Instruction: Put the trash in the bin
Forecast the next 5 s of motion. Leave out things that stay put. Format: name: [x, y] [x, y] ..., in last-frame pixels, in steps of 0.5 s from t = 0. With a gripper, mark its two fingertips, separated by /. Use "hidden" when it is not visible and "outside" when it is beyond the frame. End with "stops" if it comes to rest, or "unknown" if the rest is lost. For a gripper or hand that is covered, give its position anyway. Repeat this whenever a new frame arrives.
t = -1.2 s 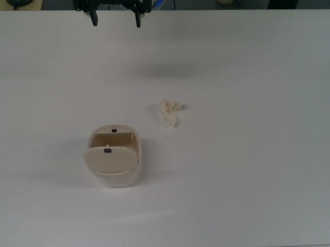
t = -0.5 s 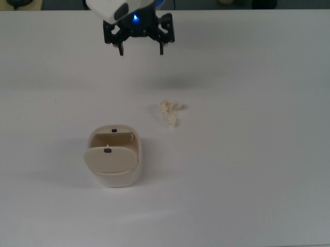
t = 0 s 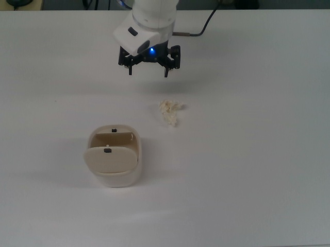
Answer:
crumpled white tissue: [170, 111] [170, 111] [171, 112] [172, 114] [172, 117] [166, 120] [139, 120] [111, 133] [111, 149] [113, 151] [113, 151]
gripper: [132, 72]/[164, 75] [141, 89]/[171, 93] [150, 98]/[179, 103] [157, 106]/[182, 111] [164, 116]/[175, 119] [163, 123]/[175, 125] [134, 121]/[149, 126] [98, 127]/[111, 133] [97, 122]/[129, 136] [111, 91]/[147, 103] [96, 21]/[136, 24]

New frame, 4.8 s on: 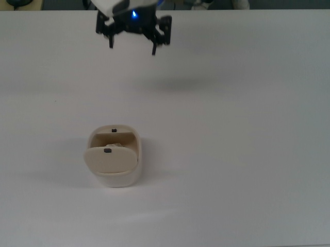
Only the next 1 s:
gripper: [114, 49]/[152, 57] [66, 4]/[107, 7] [56, 8]/[96, 11]

